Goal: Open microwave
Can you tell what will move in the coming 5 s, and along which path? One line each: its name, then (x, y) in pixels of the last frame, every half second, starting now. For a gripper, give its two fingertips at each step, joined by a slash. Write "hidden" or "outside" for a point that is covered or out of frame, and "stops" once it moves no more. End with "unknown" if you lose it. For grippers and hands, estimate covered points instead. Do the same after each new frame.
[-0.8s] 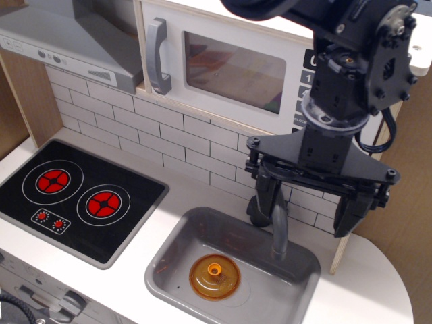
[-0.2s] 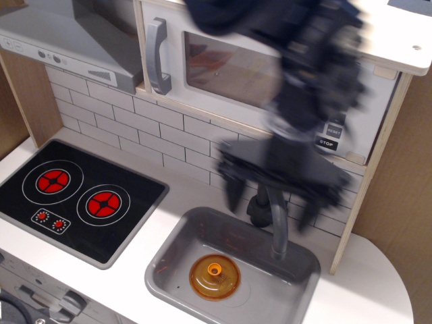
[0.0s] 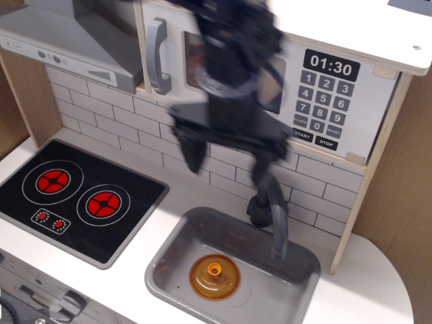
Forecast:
white microwave door: (258, 82) (258, 82) (258, 82) (258, 82) (258, 82) (253, 92) (246, 109) (240, 122) (240, 122) (240, 122) (239, 137)
black robot gripper: (194, 172)/(258, 187) (159, 117)/(214, 127) (137, 76)/(187, 82) (130, 67)/(178, 74) (130, 70)/(165, 77) (127, 99)/(149, 106) (110, 142)/(131, 152) (68, 177)/(96, 195) (13, 122)/(44, 143) (32, 84)/(80, 86) (108, 127)/(163, 135)

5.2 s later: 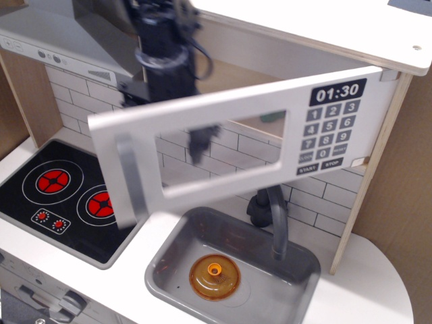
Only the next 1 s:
white microwave door: (239, 144) (283, 193) (324, 219)
black robot gripper: (140, 150)/(196, 164) (167, 211)/(230, 235) (191, 248)/(249, 280)

